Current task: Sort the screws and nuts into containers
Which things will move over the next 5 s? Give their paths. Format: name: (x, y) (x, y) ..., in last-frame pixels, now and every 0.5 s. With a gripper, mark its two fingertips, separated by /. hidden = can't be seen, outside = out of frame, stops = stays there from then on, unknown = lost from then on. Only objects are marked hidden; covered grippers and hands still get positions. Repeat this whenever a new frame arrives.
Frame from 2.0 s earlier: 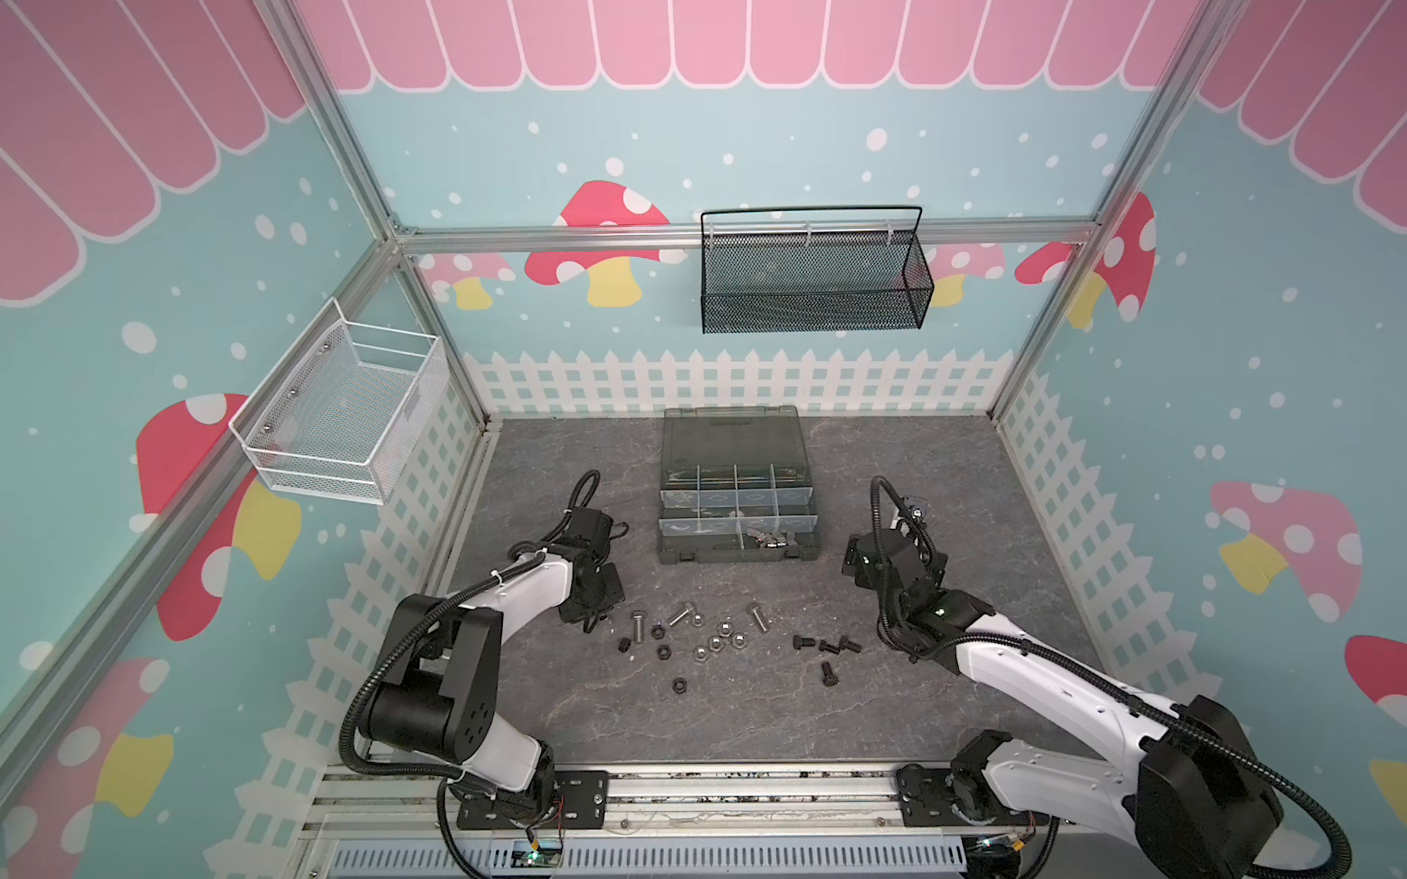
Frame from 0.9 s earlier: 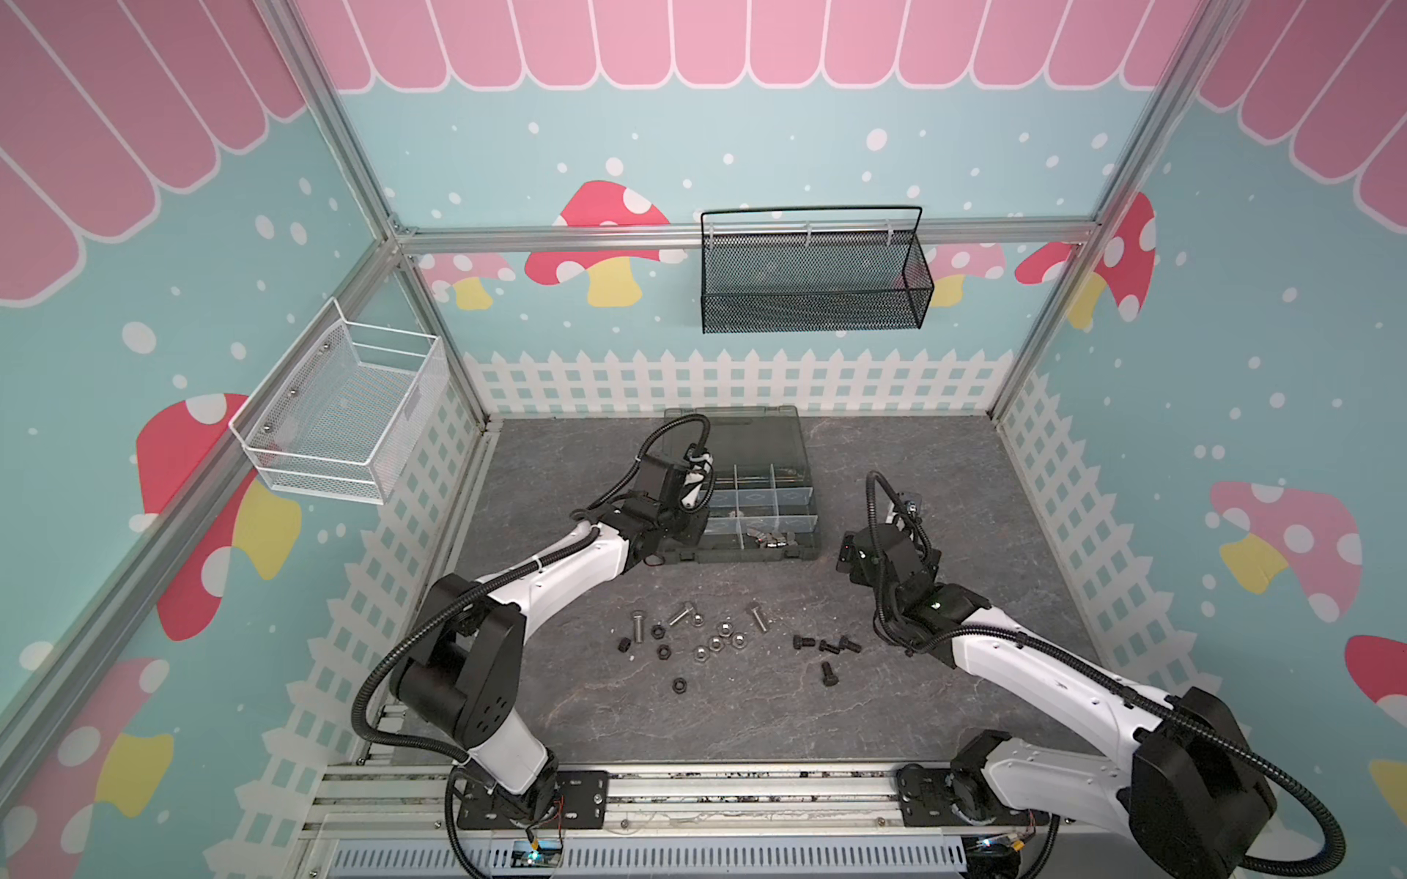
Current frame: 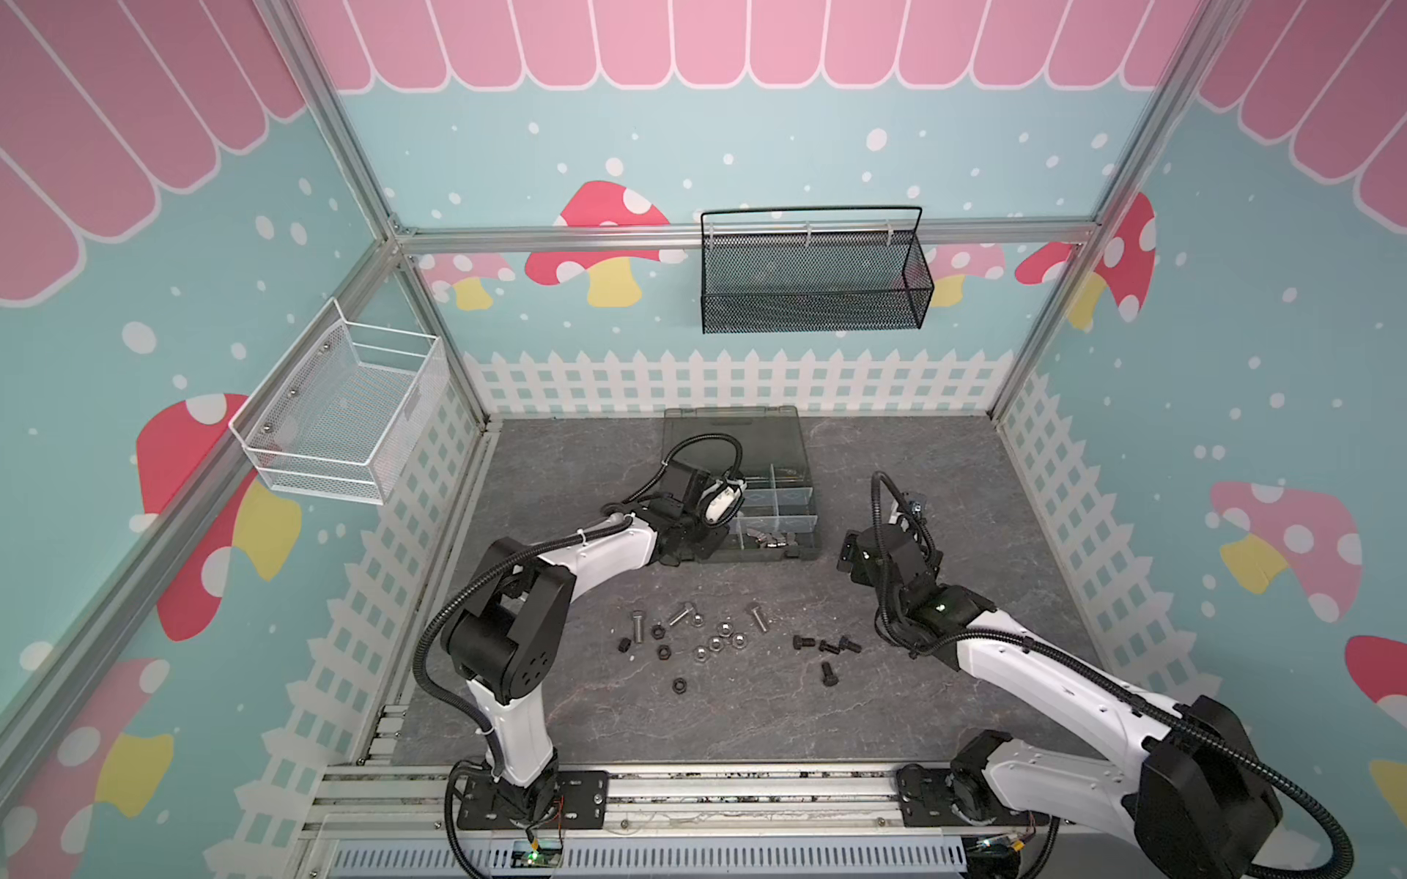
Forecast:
left gripper: (701, 552)/(712, 545) (700, 550)/(714, 543) (685, 552)/(704, 546) (656, 580)/(676, 579) (644, 616)/(665, 614) (640, 631)/(662, 632) (641, 635)/(662, 635) (644, 634)/(660, 634) (646, 633)/(658, 633) (652, 612)/(663, 612) (668, 577)/(679, 575)

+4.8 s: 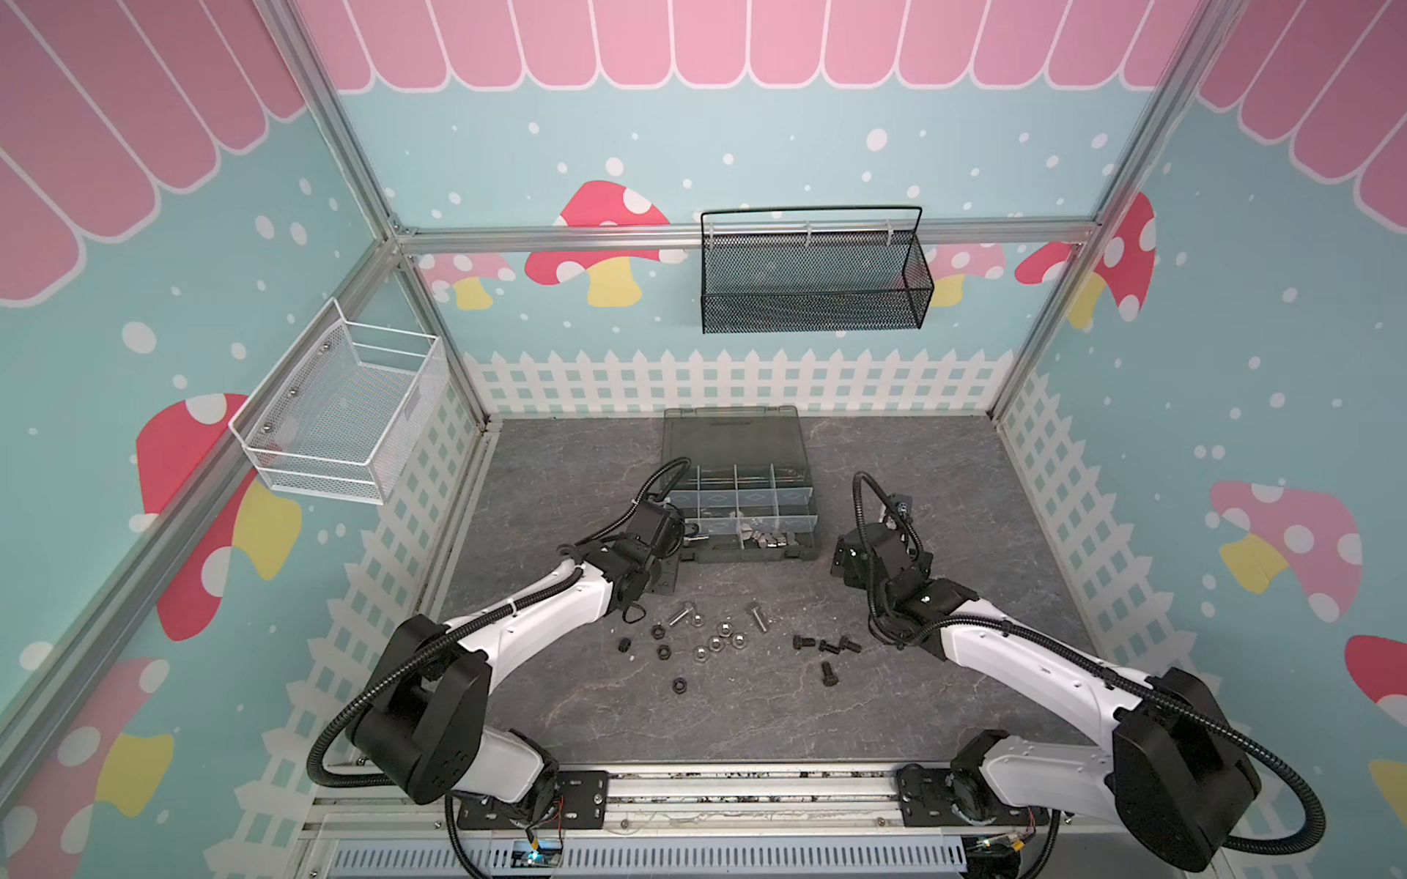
left gripper: (657, 591)/(668, 591) (684, 556)/(695, 552) (706, 558)/(717, 552) (705, 561)/(718, 554) (703, 563)/(719, 553) (702, 563)/(721, 552) (704, 585)/(724, 565) (699, 604)/(719, 569) (673, 591)/(677, 560) (662, 589)/(662, 560) (655, 591)/(653, 560)
right gripper: (833, 574)/(842, 543) (831, 574)/(840, 543) (831, 574)/(840, 543) (831, 574)/(840, 543) (831, 573)/(839, 542) (829, 570)/(838, 539) (824, 574)/(831, 544) (805, 596)/(805, 563) (776, 626)/(765, 596) (756, 639)/(745, 611) (754, 635)/(745, 620)

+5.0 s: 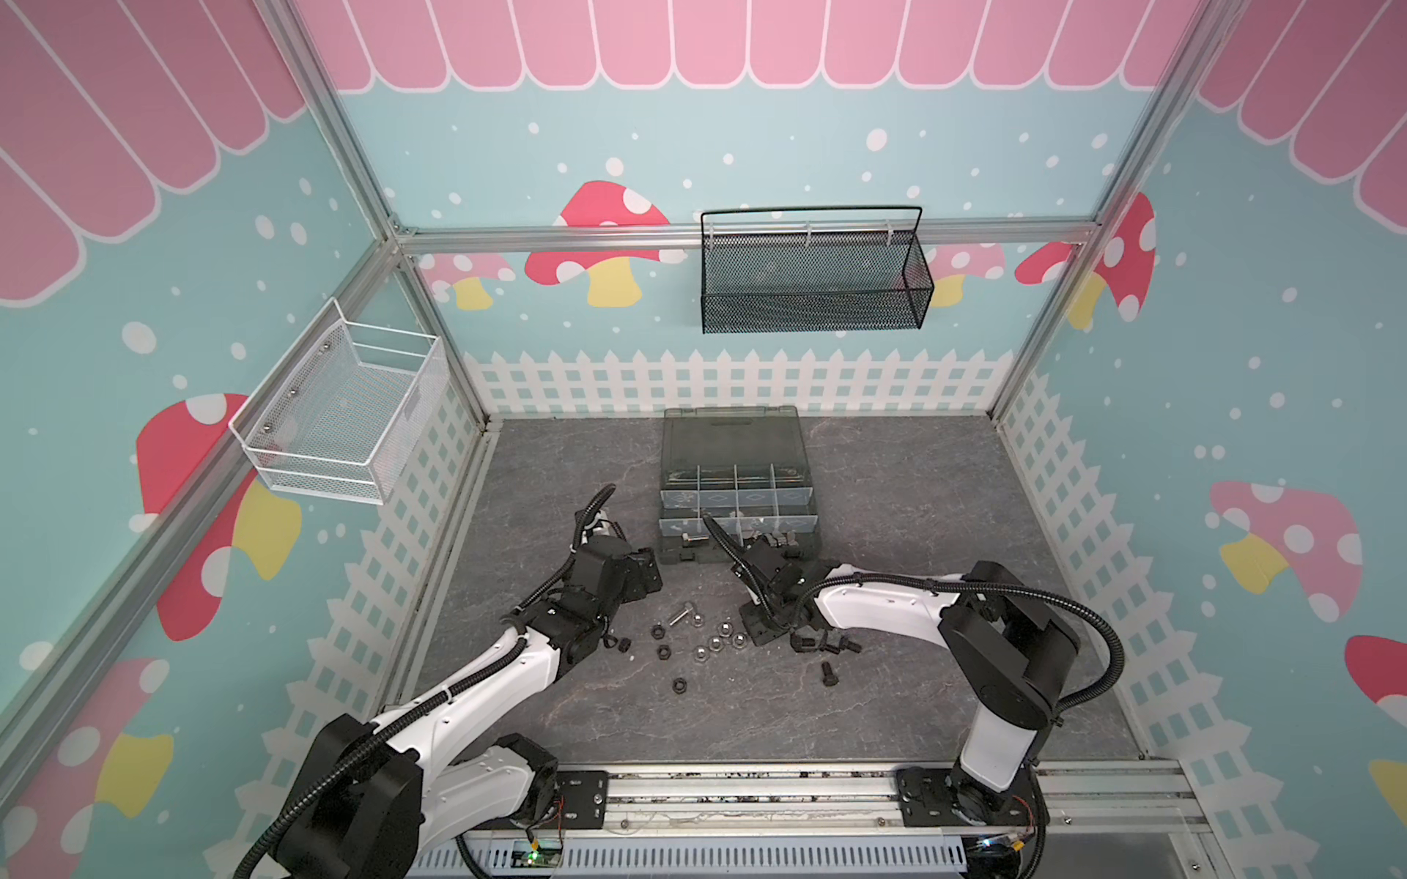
left gripper: (655, 591)/(653, 560) (655, 591)/(653, 560) (655, 592)/(652, 561) (653, 593)/(648, 563) (651, 596)/(646, 565) (651, 596)/(646, 565) (652, 598)/(649, 567) (660, 608)/(664, 579) (671, 620)/(687, 606) (676, 630)/(693, 624) (678, 628)/(693, 621)
right gripper: (754, 635)/(745, 620) (741, 611)/(732, 597) (727, 586)/(718, 572) (710, 556)/(701, 543) (708, 556)/(699, 543) (710, 558)/(699, 541) (719, 556)/(706, 535) (747, 553)/(735, 529) (787, 560)/(777, 534) (801, 562)/(792, 533) (802, 560)/(794, 529)

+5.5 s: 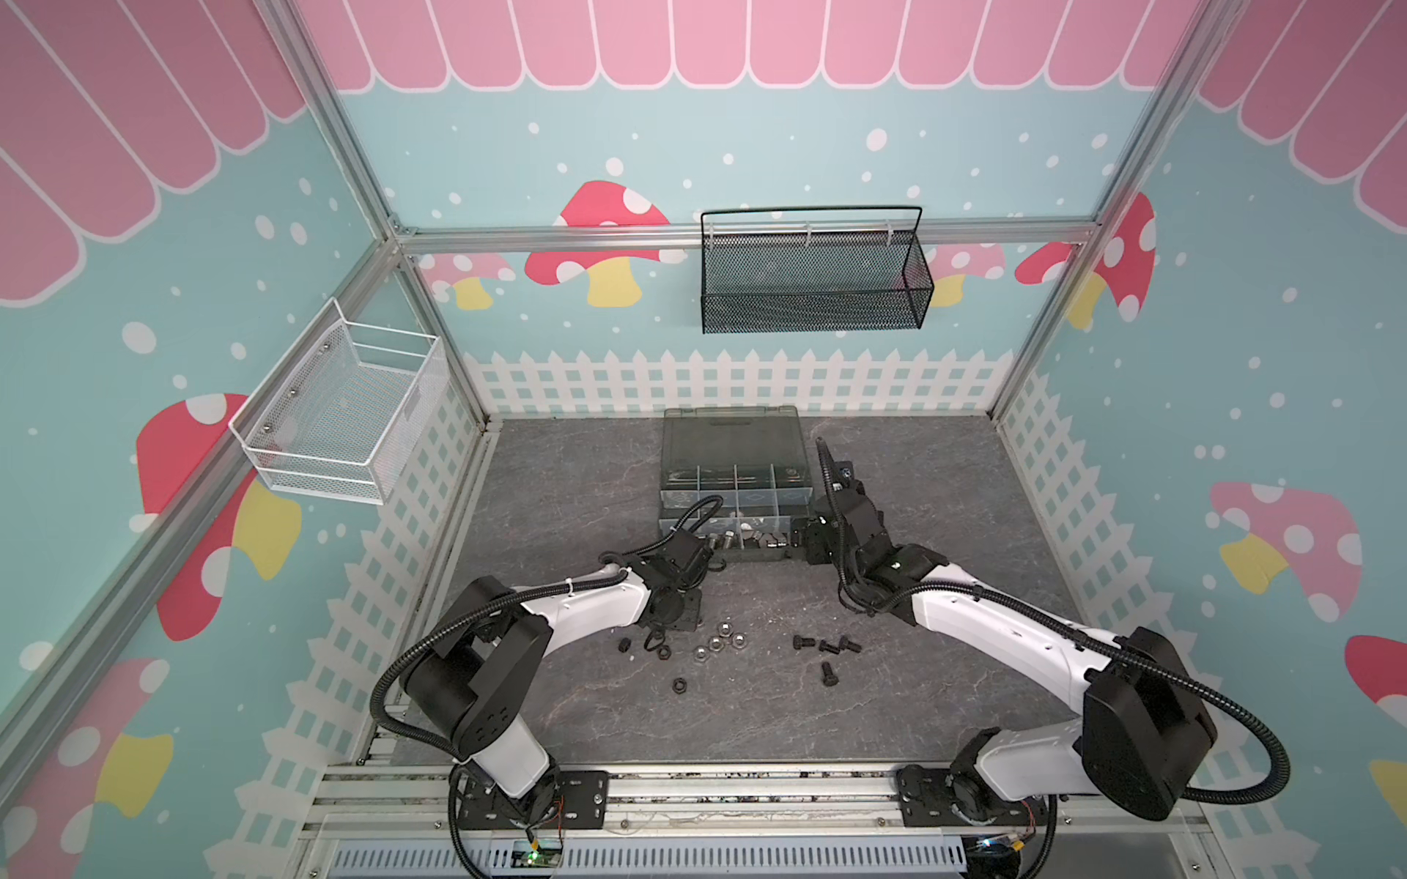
left gripper: (682, 626)/(693, 620) (682, 609)/(693, 603) (682, 573)/(696, 568) (688, 553)/(701, 549) (688, 552)/(701, 548) (686, 554)/(700, 549) (686, 558)/(705, 547) (682, 562)/(702, 551) (684, 568)/(699, 546) stops
right gripper: (802, 560)/(794, 527) (803, 560)/(794, 528) (805, 560)/(796, 530) (807, 560)/(798, 530) (809, 560)/(800, 530) (809, 561)/(800, 530) (807, 562)/(798, 531) (807, 564)/(798, 534) (811, 585)/(806, 553) (820, 612)/(818, 580) (841, 650)/(839, 621)

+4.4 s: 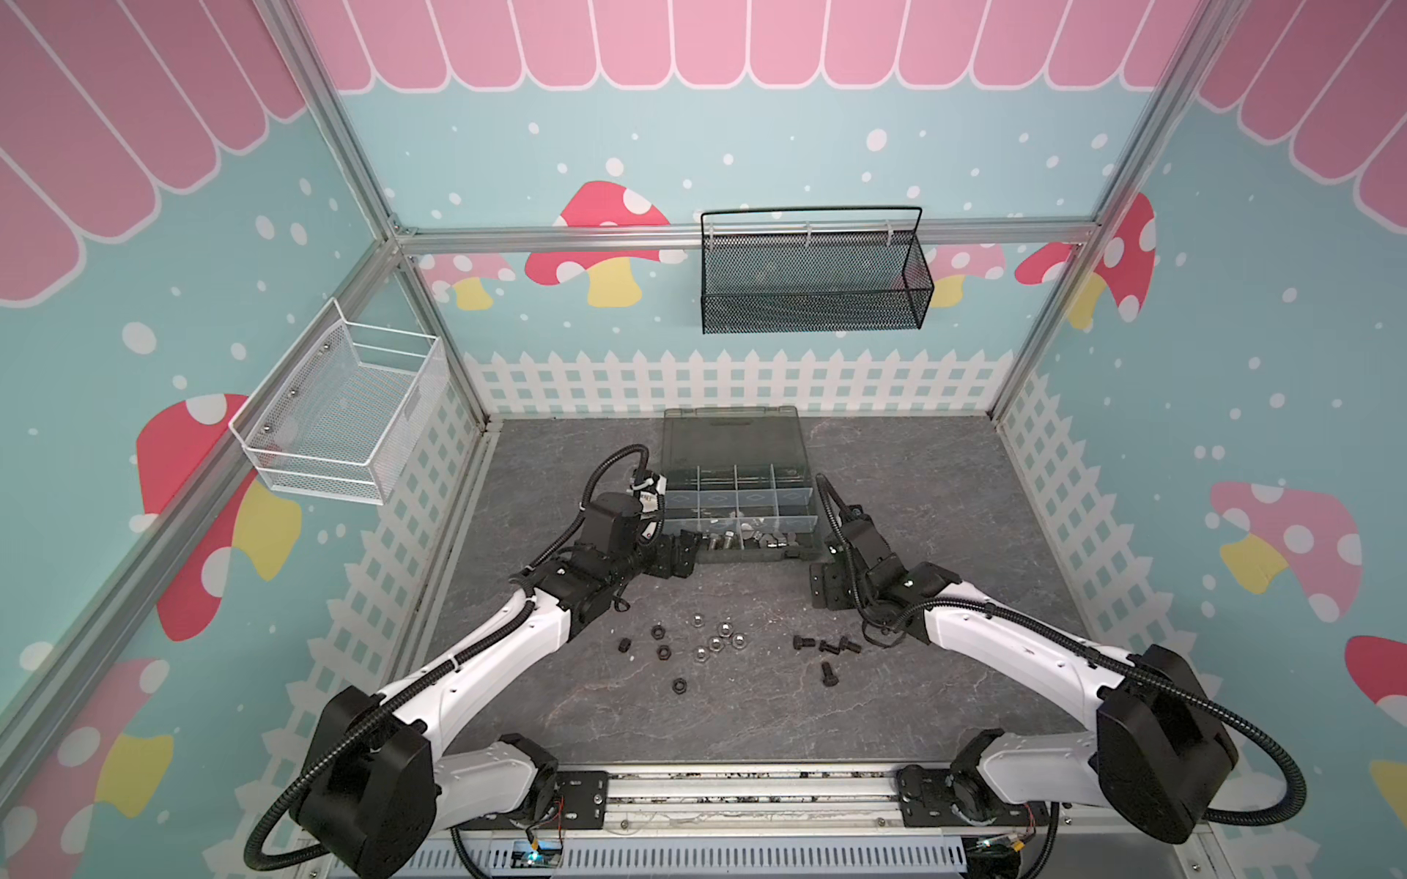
right gripper: (816, 604)/(813, 571) (837, 642)/(835, 613) (846, 658)/(843, 629) (848, 662)/(846, 634) (857, 666)/(852, 637) (851, 656)/(848, 632) (846, 650)/(844, 631) (842, 640)/(842, 627) (827, 600)/(824, 587) (803, 541)/(801, 528) (797, 518)/(795, 504)

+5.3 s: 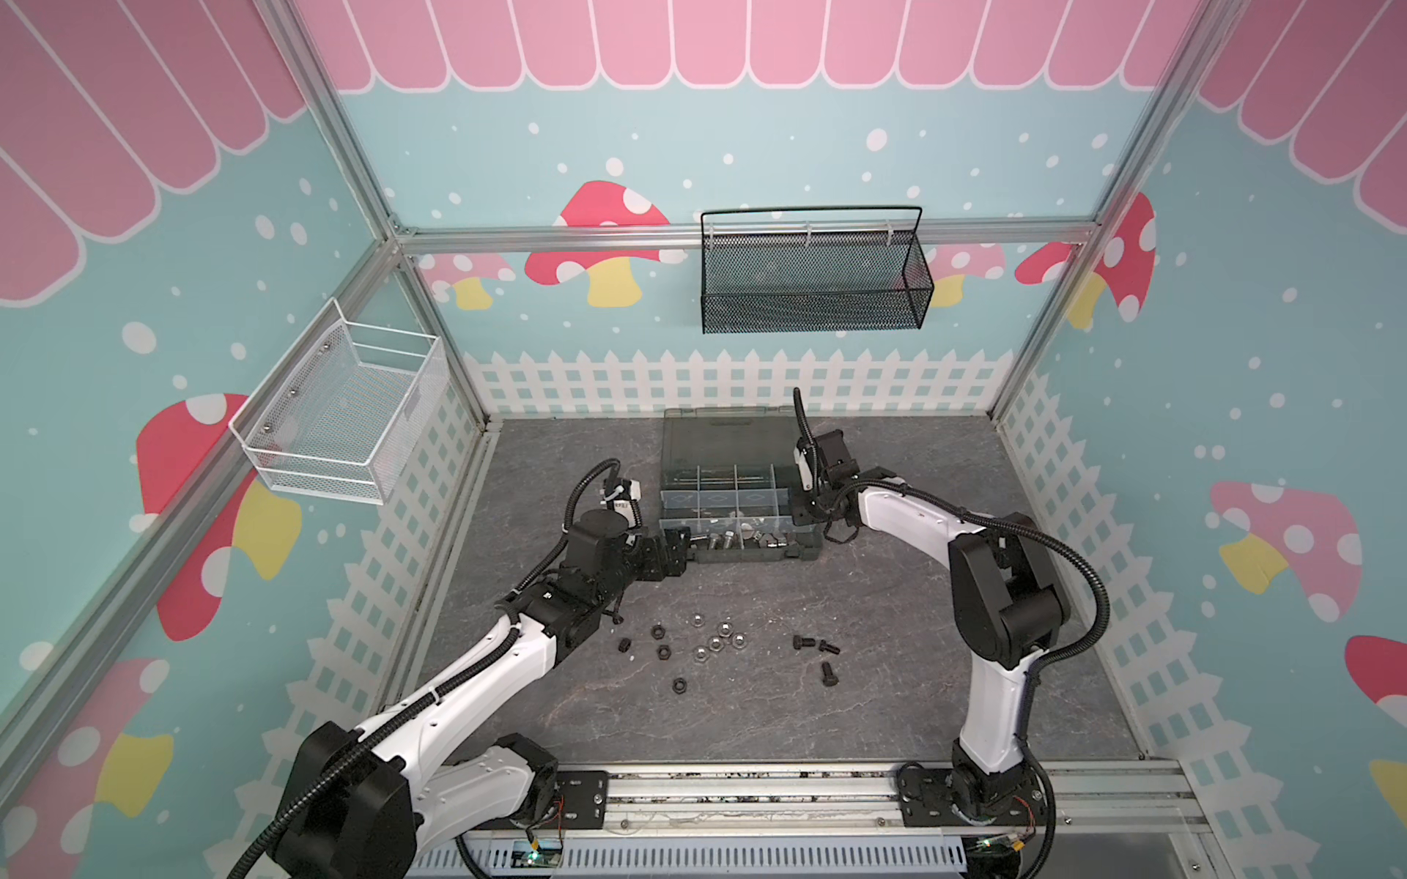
right gripper: (796, 521)/(794, 505) (809, 543)/(805, 523) (822, 565)/(816, 541) (821, 619)/(810, 596) (817, 652)/(803, 630) (812, 657)/(797, 635) (805, 654)/(791, 633) (795, 646)/(785, 630) (791, 640)/(783, 627) (794, 606)/(786, 592) (798, 558)/(791, 545)

